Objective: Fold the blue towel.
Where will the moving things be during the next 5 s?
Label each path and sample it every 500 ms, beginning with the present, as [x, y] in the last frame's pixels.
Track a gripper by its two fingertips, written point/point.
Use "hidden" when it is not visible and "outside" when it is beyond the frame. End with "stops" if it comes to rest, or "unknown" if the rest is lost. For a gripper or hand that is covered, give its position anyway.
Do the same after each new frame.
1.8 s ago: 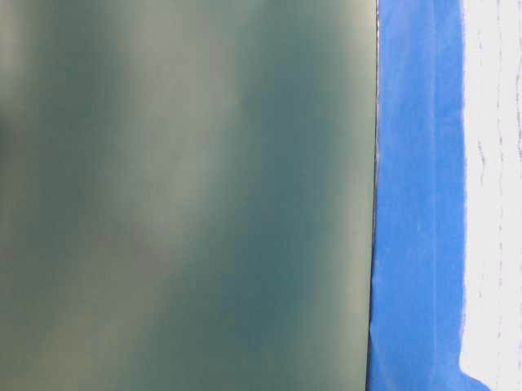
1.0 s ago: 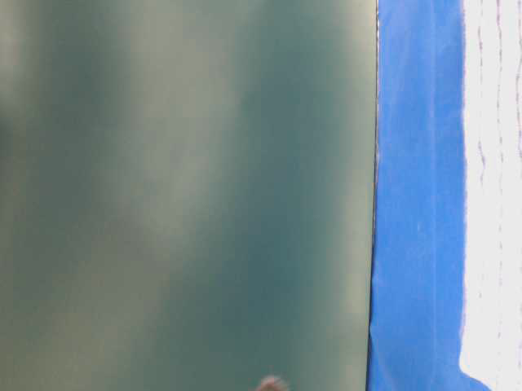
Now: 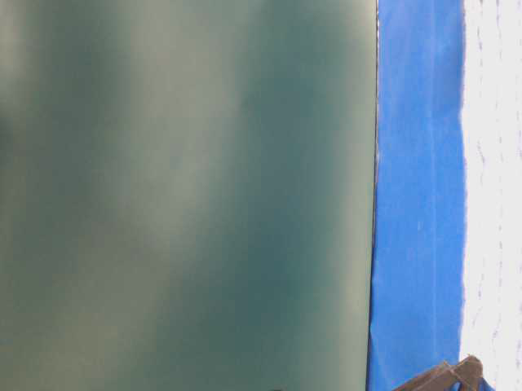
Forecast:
white towel with blue stripes: [493, 192] [493, 194] [483, 195] [479, 195] [482, 195] hidden hidden hidden hidden hidden hidden
right gripper: [480, 362]/[471, 356] [477, 359]/[468, 354] [458, 370]/[449, 363] [447, 376]/[437, 369] outside outside outside outside outside outside outside

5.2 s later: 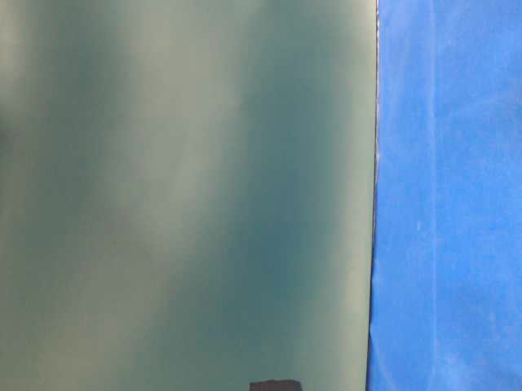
white towel with blue stripes: hidden hidden hidden [482, 223] [419, 199] [425, 191] [426, 139] [422, 69] [410, 30] [438, 15] [441, 102]
left gripper: outside outside outside outside outside outside [275, 49]/[272, 52] [277, 71]/[274, 74] [279, 50]/[276, 54] [287, 41]/[283, 45] [324, 146]/[321, 149]
right gripper: outside outside outside outside outside [338, 307]/[326, 299] [364, 198]/[351, 190] [384, 54]/[370, 47] [377, 3]/[364, 0] [422, 0]/[407, 0] [520, 17]/[516, 13]

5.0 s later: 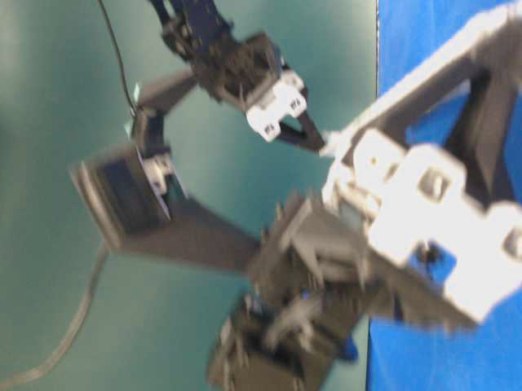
white towel with blue stripes: [440, 102] [457, 130] [459, 146] [467, 158] [467, 158] [467, 158] [467, 158] [467, 158] [467, 158] [462, 158] [458, 157]
left gripper: [324, 146]/[321, 149] [325, 173]/[321, 177] [315, 167]/[311, 171] [269, 117]/[265, 121] [246, 35]/[240, 38] [272, 33]/[264, 37] [348, 90]/[343, 95] [404, 116]/[398, 121] [419, 123]/[413, 128] [413, 121]/[408, 125] [405, 114]/[401, 118]
right gripper: [520, 16]/[515, 12] [520, 123]/[517, 123] [502, 152]/[476, 154] [407, 273]/[378, 253] [316, 308]/[301, 299] [305, 286]/[294, 280] [364, 228]/[356, 223] [408, 214]/[400, 209] [420, 213]/[414, 209] [414, 215]/[409, 211] [407, 216]/[401, 213]

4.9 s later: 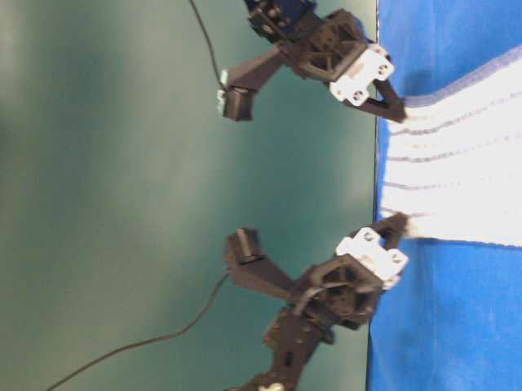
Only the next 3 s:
white towel with blue stripes: [458, 157] [456, 155] [460, 149] [495, 127] [500, 139] stops
left gripper: [405, 117]/[401, 121] [404, 100]/[399, 104] [416, 75]/[411, 80] [494, 30]/[486, 37] [520, 16]/[516, 25] [520, 21]/[515, 38] [520, 23]/[503, 51]
right gripper: [407, 217]/[401, 213] [407, 214]/[401, 211] [429, 209]/[420, 205] [520, 214]/[519, 210] [520, 237]/[520, 233] [520, 261]/[518, 247] [520, 281]/[506, 248]

